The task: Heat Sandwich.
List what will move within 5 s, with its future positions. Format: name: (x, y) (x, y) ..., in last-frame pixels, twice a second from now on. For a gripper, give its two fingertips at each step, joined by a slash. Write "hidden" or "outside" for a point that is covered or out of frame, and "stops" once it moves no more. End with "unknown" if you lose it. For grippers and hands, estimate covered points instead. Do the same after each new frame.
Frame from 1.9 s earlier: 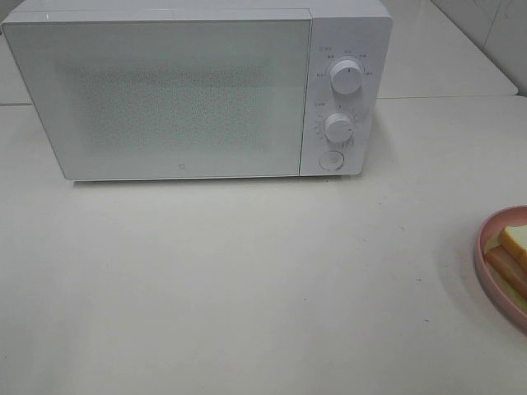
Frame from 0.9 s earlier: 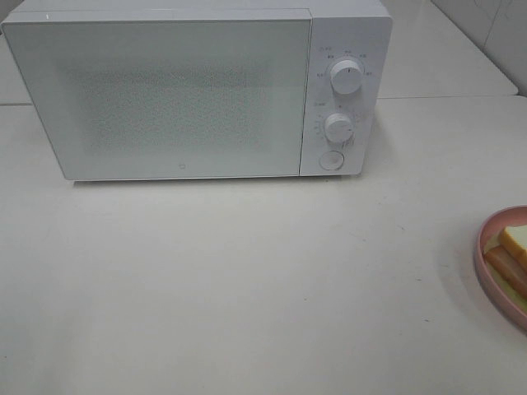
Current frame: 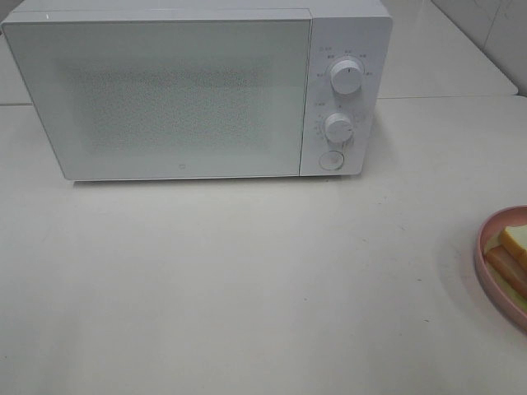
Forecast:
black robot gripper: outside outside (506, 63)/(515, 63) (442, 101)/(450, 101) (377, 140)/(385, 140) (341, 174)/(348, 174) (347, 172)/(353, 174) (356, 175)/(359, 180) (357, 187)/(359, 193) (351, 192)/(353, 198) (337, 184)/(338, 190)

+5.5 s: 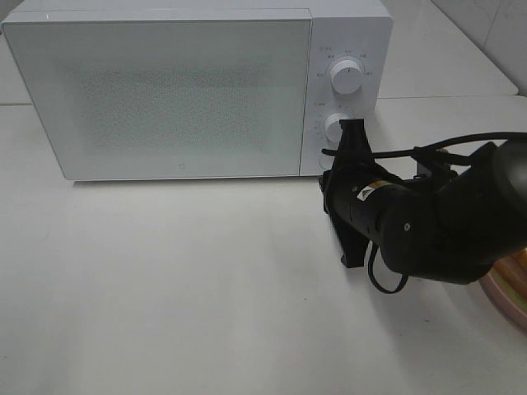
white microwave door: (168, 99) (168, 99) (168, 99) (168, 99) (165, 104) (151, 131) (111, 165) (75, 189) (71, 191) stops
black robot gripper: (322, 176)/(323, 182) (331, 163)/(332, 169) (325, 160)/(326, 166) (329, 156)/(330, 161) (326, 156)/(327, 162) (324, 155)/(325, 160) (323, 153)/(324, 159) (323, 154)/(324, 159) (321, 164)/(322, 170) (316, 181)/(318, 187) (321, 207)/(324, 212)

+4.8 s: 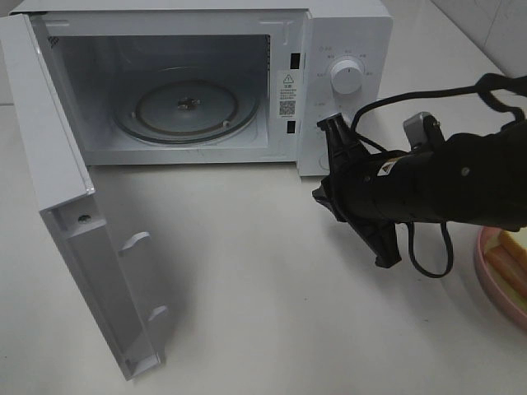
black robot gripper: (314, 191)/(316, 197) (341, 233)/(346, 238) (406, 283)/(414, 286) (424, 309)/(434, 317) (446, 314)/(465, 311) (468, 319)/(497, 304) (472, 326)/(508, 308) (466, 333)/(506, 314) (455, 340)/(495, 319) (476, 325)/(496, 316) (490, 314)/(499, 312)

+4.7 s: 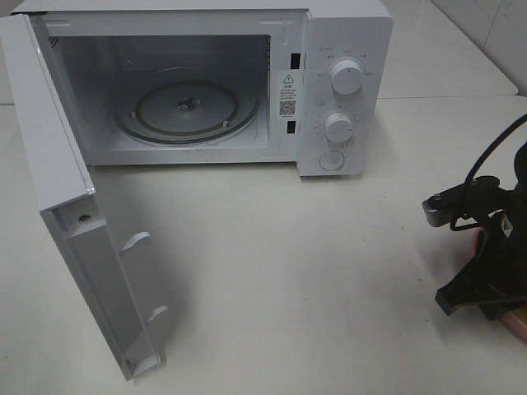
pink plate with sandwich: (525, 268) (525, 263) (525, 259) (524, 252) (521, 250) (506, 254) (476, 263) (436, 262) (392, 257) (356, 246) (344, 236)
black robot gripper: (487, 316)/(497, 314) (492, 313)/(501, 311) (496, 309)/(504, 308) (500, 307)/(509, 305) (503, 310)/(511, 308) (503, 322)/(510, 319) (488, 334)/(493, 327) (462, 335)/(467, 326) (432, 326)/(436, 316) (408, 304)/(411, 294) (407, 283)/(409, 273)

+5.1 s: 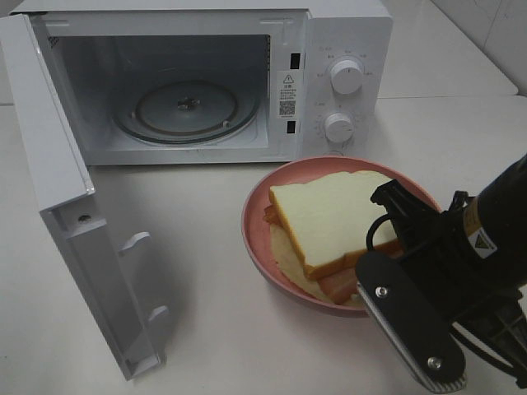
pink plate with sandwich: (343, 235) (328, 205) (322, 197) (301, 191) (263, 181) (219, 166) (190, 150) (178, 139) (176, 130) (167, 125) (156, 113)
black robot gripper: (408, 281)/(410, 271) (399, 243)/(402, 234) (395, 231)/(398, 222) (370, 224)/(373, 215) (326, 213)/(329, 204) (274, 196)/(277, 188) (238, 179)/(240, 172) (220, 168)/(222, 160) (211, 160)/(214, 153) (195, 155)/(197, 147) (177, 142)/(180, 135)

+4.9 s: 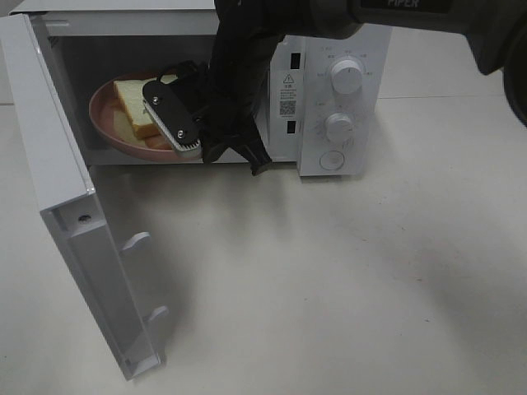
pink plate with sandwich: (156, 115) (157, 102) (159, 100) (167, 101) (180, 103) stops
black robot gripper: (178, 144)/(180, 137) (174, 132)/(176, 124) (171, 130)/(174, 122) (176, 130)/(178, 122) (184, 131)/(187, 122) (199, 144)/(196, 117) (216, 161)/(204, 111) (234, 165)/(221, 109) (253, 170)/(240, 108) (286, 187)/(279, 121) (325, 218)/(328, 144)

